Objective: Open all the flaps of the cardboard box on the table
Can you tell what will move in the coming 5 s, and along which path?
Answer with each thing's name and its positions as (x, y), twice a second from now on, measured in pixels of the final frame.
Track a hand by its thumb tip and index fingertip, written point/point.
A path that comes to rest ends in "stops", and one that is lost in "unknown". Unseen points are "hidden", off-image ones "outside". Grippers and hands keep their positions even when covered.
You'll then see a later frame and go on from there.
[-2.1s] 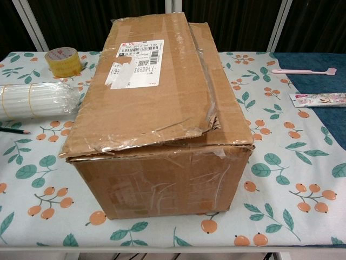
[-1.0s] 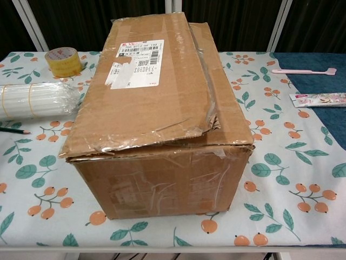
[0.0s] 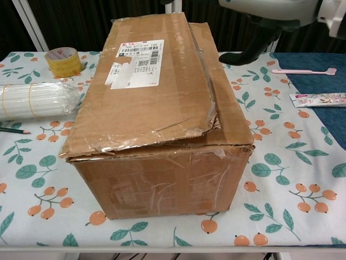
brown cardboard box: (159, 116) (159, 116) (154, 113) (156, 115) (157, 116) (159, 118) stops
left robot hand: outside outside outside outside outside outside outside (27, 81)/(33, 0) (102, 82)/(121, 0) (98, 82)/(120, 0) (106, 90)/(126, 1)
right robot hand: (220, 59)/(162, 2) (199, 72)/(142, 20) (161, 27)/(111, 0) outside outside outside outside outside outside outside outside

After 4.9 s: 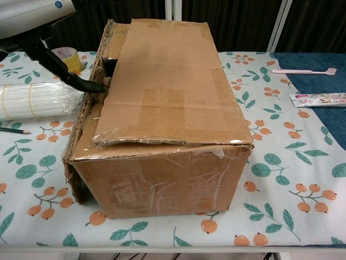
brown cardboard box: (159, 118) (161, 118) (165, 116) (167, 115) (169, 116) (171, 117) (171, 118) (168, 119) (168, 119) (168, 118) (169, 115)
left robot hand: (104, 89)/(124, 0) (116, 92)/(130, 4) (131, 76)/(151, 1) (163, 51)/(183, 0) (212, 28)/(228, 0) (262, 13)/(274, 0) (285, 9)/(294, 0) (208, 26)/(232, 0) (173, 67)/(207, 0) (171, 67)/(214, 0) (174, 43)/(205, 0)

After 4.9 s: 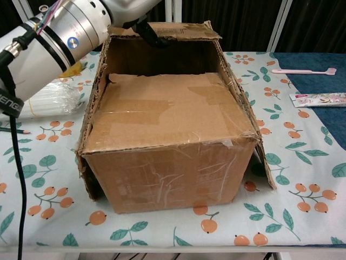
right robot hand: outside outside outside outside outside outside (227, 24)/(176, 18) (191, 73)/(151, 71) (189, 65)/(153, 68) (203, 21)/(158, 27) outside

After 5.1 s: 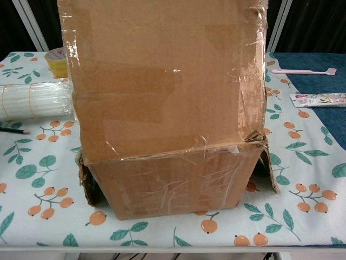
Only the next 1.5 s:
brown cardboard box: (172, 117) (170, 119) (172, 128) (172, 128)

